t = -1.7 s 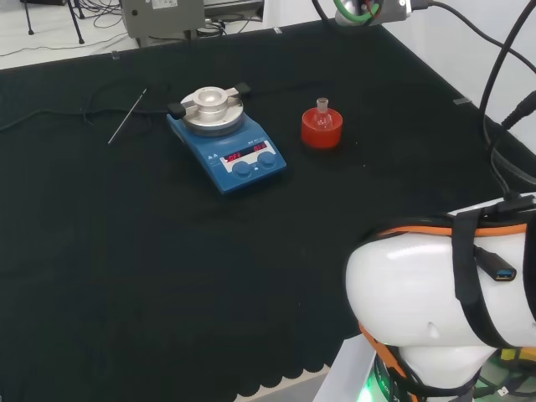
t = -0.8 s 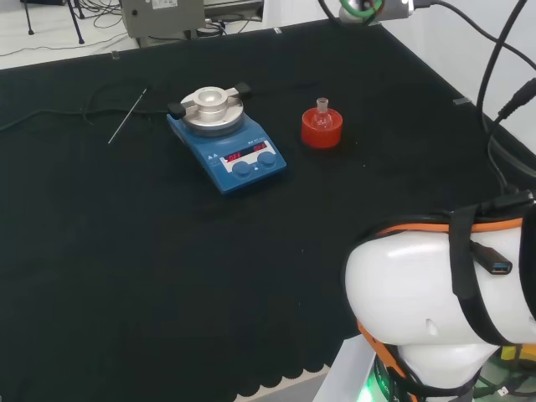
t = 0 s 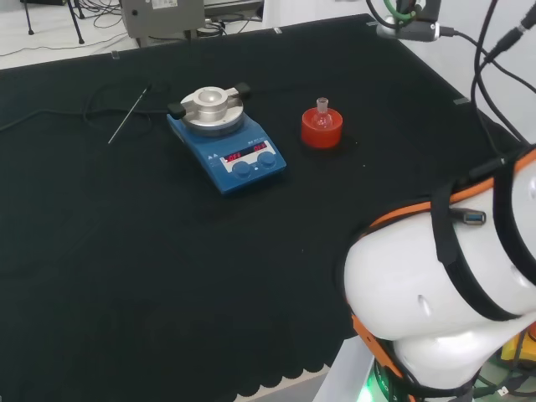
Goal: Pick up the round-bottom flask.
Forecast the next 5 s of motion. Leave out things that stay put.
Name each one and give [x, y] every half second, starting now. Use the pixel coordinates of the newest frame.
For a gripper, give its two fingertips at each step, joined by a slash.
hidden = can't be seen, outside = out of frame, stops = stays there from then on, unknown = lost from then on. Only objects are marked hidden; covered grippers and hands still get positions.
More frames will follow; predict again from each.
robot gripper: outside outside [339, 46]/[343, 38] [336, 49]/[340, 41] [329, 75]/[334, 67] [323, 99]/[328, 91] [319, 112]/[324, 104] [317, 116]/[322, 107] stops

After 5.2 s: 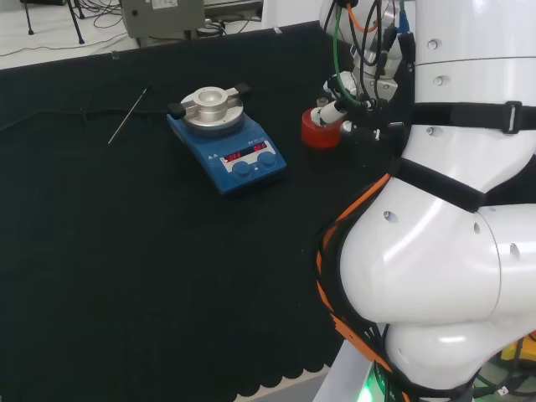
robot gripper: [316, 118]/[322, 109] [316, 120]/[322, 108] [318, 117]/[322, 106] [314, 119]/[319, 99] [310, 123]/[313, 98] [306, 127]/[307, 104] [304, 130]/[305, 107] [303, 132]/[305, 110] stops

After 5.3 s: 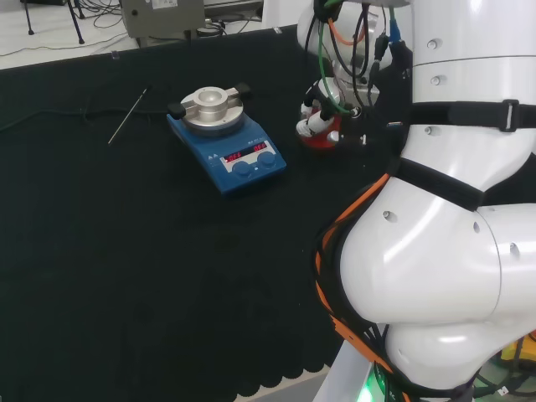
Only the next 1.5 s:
round-bottom glass flask: [315, 121] [313, 111] [312, 101] [311, 95]
robot gripper: [301, 129]/[304, 115] [300, 115]/[304, 102] [299, 101]/[303, 89] [298, 93]/[303, 81]

